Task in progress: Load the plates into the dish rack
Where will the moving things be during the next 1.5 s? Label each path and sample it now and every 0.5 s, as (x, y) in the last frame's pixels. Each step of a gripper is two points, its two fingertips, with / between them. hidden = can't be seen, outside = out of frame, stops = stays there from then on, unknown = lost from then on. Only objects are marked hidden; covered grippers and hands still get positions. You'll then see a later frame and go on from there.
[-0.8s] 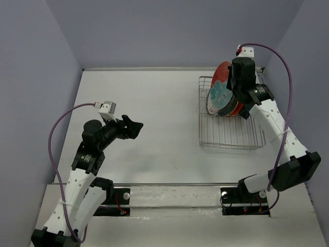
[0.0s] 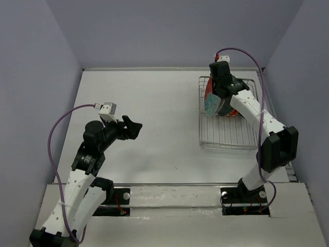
robot's left gripper: (126, 122)/(141, 124) (126, 123)/(141, 124) (125, 121)/(140, 122) (119, 106)/(134, 110)
robot's right gripper: (222, 87)/(223, 87) (213, 85)/(229, 85) (219, 81)/(238, 83) (224, 108)/(239, 103)

